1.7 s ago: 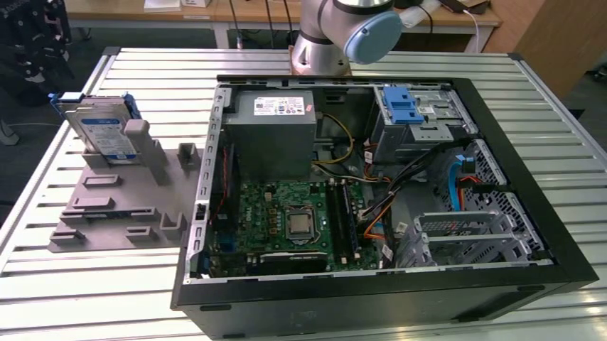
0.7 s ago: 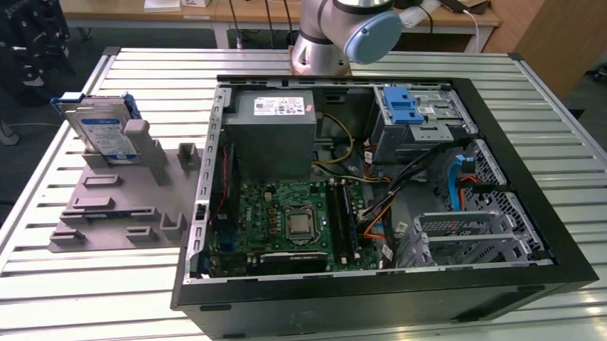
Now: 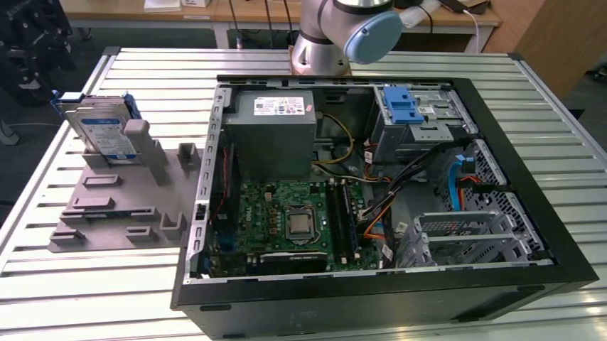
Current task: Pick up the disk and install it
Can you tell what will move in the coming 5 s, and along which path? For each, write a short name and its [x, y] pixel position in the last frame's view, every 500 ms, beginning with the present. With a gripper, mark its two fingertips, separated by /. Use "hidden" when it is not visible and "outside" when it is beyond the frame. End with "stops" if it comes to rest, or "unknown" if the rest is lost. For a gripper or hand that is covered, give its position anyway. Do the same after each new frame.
gripper: [72, 72]/[51, 98] [73, 75]/[53, 101] [74, 79]/[56, 105] [76, 82]/[59, 109] [77, 84]/[60, 111] [79, 86]/[62, 112] [81, 89]/[65, 116] [83, 94]/[68, 120] [83, 97]/[70, 120] stops

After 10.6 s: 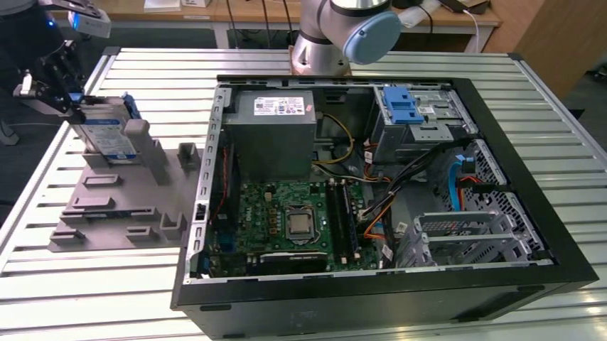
gripper: [86, 111]/[80, 123] [85, 109]/[78, 121] [83, 106]/[77, 118] [83, 106]/[76, 117] [83, 106]/[76, 117] [82, 105]/[76, 117] [82, 104]/[75, 116] [81, 103]/[75, 115] stops

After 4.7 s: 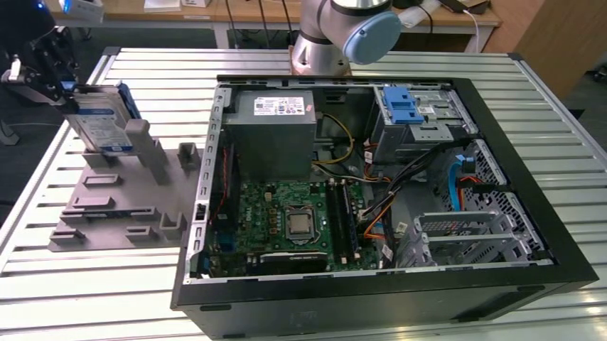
hard disk in blue caddy: [99, 119] [98, 117] [97, 115] [96, 114] [96, 112] [95, 110] [94, 108] [93, 106] stops
gripper: [79, 101]/[73, 112] [78, 98]/[71, 110] [77, 96]/[70, 108] [75, 94]/[68, 105] [74, 92]/[67, 103] [72, 89]/[65, 100] [70, 86]/[63, 98] [69, 85]/[62, 96] stops

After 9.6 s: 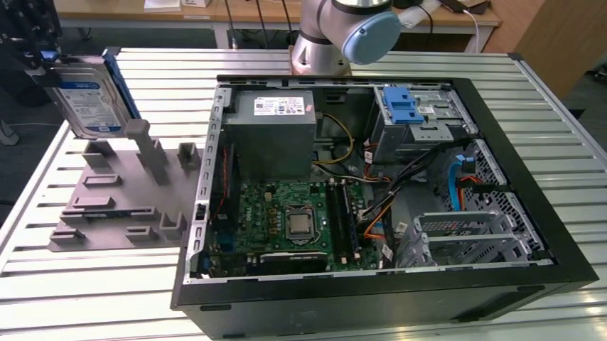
hard disk in blue caddy: [89, 97] [89, 95] [88, 94] [88, 93] [87, 92] [87, 91] [87, 90] [86, 88] stops
gripper: [63, 74]/[55, 85] [62, 72]/[54, 84] [61, 71]/[53, 82] [60, 70]/[52, 81] [60, 69]/[51, 81] [59, 69]/[51, 80] [59, 68]/[50, 79] [58, 66]/[49, 78] [57, 65]/[48, 76] [56, 63]/[47, 74] [54, 61]/[45, 72]

